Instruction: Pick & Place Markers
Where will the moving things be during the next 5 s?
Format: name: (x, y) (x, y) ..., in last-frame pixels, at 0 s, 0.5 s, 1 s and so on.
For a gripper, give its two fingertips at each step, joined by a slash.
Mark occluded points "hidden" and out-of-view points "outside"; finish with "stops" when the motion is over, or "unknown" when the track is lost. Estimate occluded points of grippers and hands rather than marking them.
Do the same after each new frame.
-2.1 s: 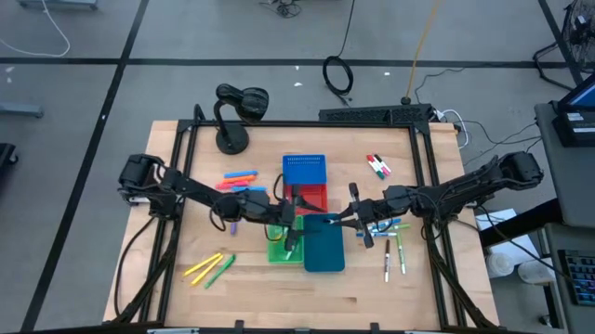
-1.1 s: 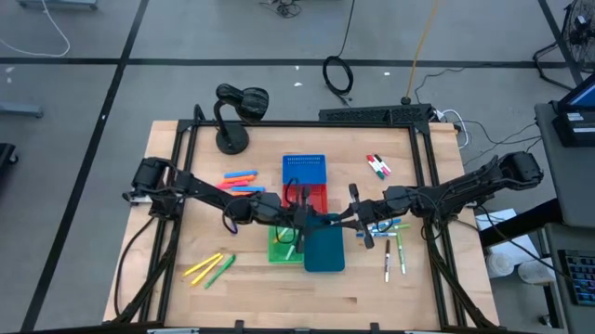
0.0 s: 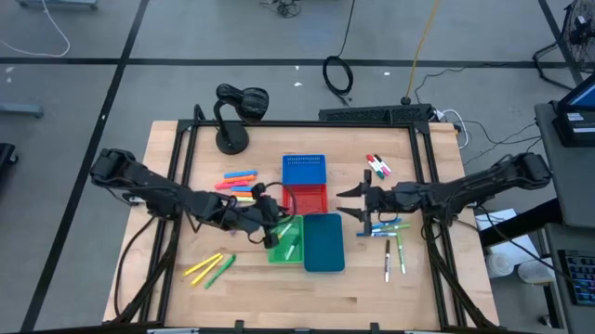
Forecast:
white marker with dark green cap: (285, 219) (281, 231) (279, 237) (285, 243) stops
robot's left gripper: (290, 211)/(291, 213) (281, 232)/(282, 234) (282, 235)/(283, 237) (283, 229)/(285, 240) (293, 217)/(294, 231) stops
robot's right gripper: (337, 207)/(337, 196) (346, 200)/(346, 188) (348, 199)/(349, 186) (348, 196)/(349, 184) (360, 166)/(366, 158) (366, 170)/(372, 164) (369, 171)/(375, 166) (368, 168)/(374, 163) (374, 170)/(380, 165) (371, 176)/(376, 172) (373, 178)/(374, 177)

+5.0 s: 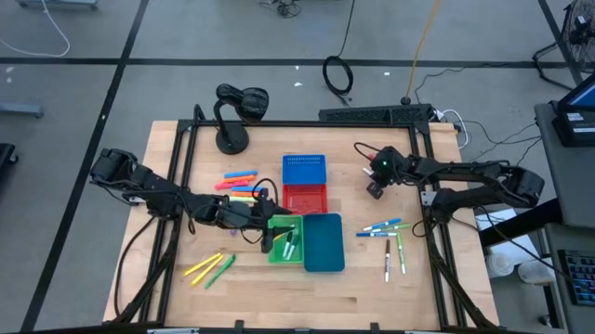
white marker with teal cap: (372, 174) (357, 178) (347, 197) (339, 217) (334, 225) (335, 227) (329, 226) (307, 232) (290, 237) (288, 242) (287, 247)
robot's left gripper: (293, 213)/(295, 227) (293, 213)/(295, 227) (295, 199)/(299, 213) (316, 202)/(317, 218) (334, 212)/(334, 228) (333, 228)/(332, 236) (328, 227)/(328, 229) (299, 230)/(299, 232) (294, 232)/(295, 234) (291, 240)/(291, 243) (290, 241)/(291, 245)
robot's right gripper: (373, 178)/(374, 177) (355, 176)/(355, 175) (341, 198)/(341, 196) (334, 218)/(334, 217) (328, 227)/(327, 225) (328, 228)/(327, 226) (326, 223)/(325, 216) (335, 201)/(337, 187) (346, 196)/(347, 183) stops

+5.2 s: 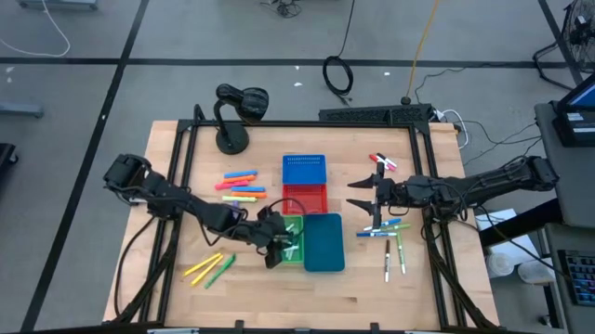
white marker with red cap: (379, 162) (379, 162) (379, 162) (379, 162) (379, 162) hidden hidden (368, 164) (350, 183) (332, 208) (319, 220)
robot's left gripper: (291, 235)/(293, 245) (286, 214)/(288, 230) (277, 208)/(279, 224) (277, 207)/(279, 223) (277, 208)/(279, 223) (277, 208)/(279, 223) (277, 208)/(279, 223) (277, 208)/(279, 223) (278, 202)/(281, 217) (301, 200)/(304, 215) (319, 214)/(320, 231)
robot's right gripper: (347, 198)/(348, 186) (359, 172)/(366, 162) (372, 157)/(379, 152) (371, 163)/(379, 158) (373, 169)/(380, 163) (373, 169)/(380, 164) (374, 164)/(377, 162) (366, 165)/(367, 165) (342, 181)/(342, 180) (329, 211)/(328, 210) (315, 223)/(315, 222)

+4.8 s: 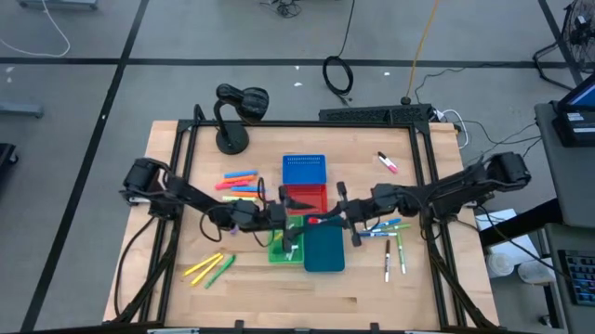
white marker with red cap: (320, 220) (318, 220) (318, 225) (318, 225) (314, 227) (292, 233) (285, 248) (285, 257) stops
robot's left gripper: (315, 208)/(317, 224) (320, 215)/(320, 232) (320, 215)/(320, 232) (320, 226)/(320, 229) (319, 227)/(319, 230) (297, 228)/(297, 230) (291, 239)/(291, 244) (291, 235)/(292, 247) stops
robot's right gripper: (318, 222)/(318, 220) (316, 222)/(315, 220) (316, 225)/(316, 223) (316, 225)/(316, 224) (317, 224)/(316, 219) (325, 209)/(326, 195) (333, 202)/(335, 188) (337, 192)/(341, 179) (366, 165)/(373, 158) (380, 164)/(388, 159) (384, 169)/(392, 165)

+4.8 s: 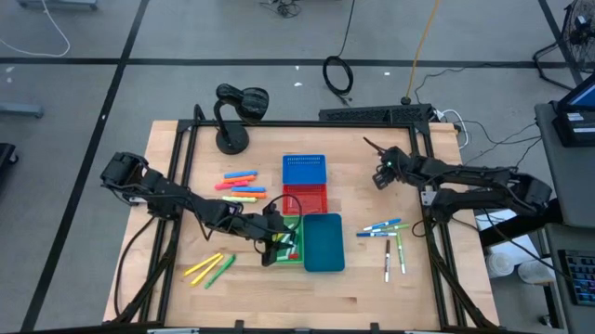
white marker with pink cap: hidden hidden (387, 165) (383, 167) (367, 171) (360, 173) (353, 176) (349, 184) (345, 197) (336, 207) (326, 217)
robot's left gripper: (294, 233)/(294, 245) (294, 234)/(294, 245) (294, 232)/(295, 244) (294, 232)/(295, 244) (295, 232)/(295, 244) (295, 232)/(295, 244) (295, 232)/(295, 244) (294, 231)/(295, 244) (299, 223)/(300, 236) (308, 206)/(310, 219) (312, 213)/(312, 227)
robot's right gripper: (384, 167)/(392, 163) (380, 168)/(388, 163) (380, 165)/(386, 162) (383, 164)/(384, 164) (364, 170)/(365, 169) (356, 171)/(357, 170) (350, 175)/(351, 174) (347, 183)/(347, 182) (344, 198)/(344, 197) (342, 212)/(341, 210) (327, 221)/(327, 219)

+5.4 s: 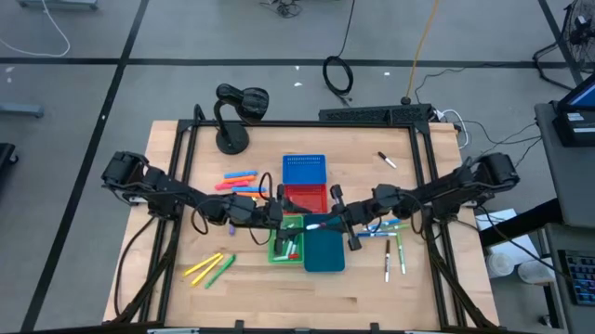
white marker with pink cap: (319, 225) (317, 225) (314, 225) (304, 228) (286, 236) (282, 240) (283, 244) stops
robot's left gripper: (312, 214)/(312, 228) (312, 213)/(312, 228) (311, 228)/(311, 229) (308, 229)/(308, 231) (294, 236)/(294, 238) (286, 235)/(287, 238) (286, 231)/(288, 243) (292, 230)/(293, 244) stops
robot's right gripper: (316, 227)/(315, 226) (309, 225)/(308, 224) (309, 226)/(308, 224) (308, 225)/(307, 215) (326, 203)/(328, 191) (333, 202)/(335, 190) (340, 184)/(345, 173) (371, 159)/(380, 153) (379, 161)/(388, 158) (378, 166)/(386, 162) (376, 166)/(383, 162)

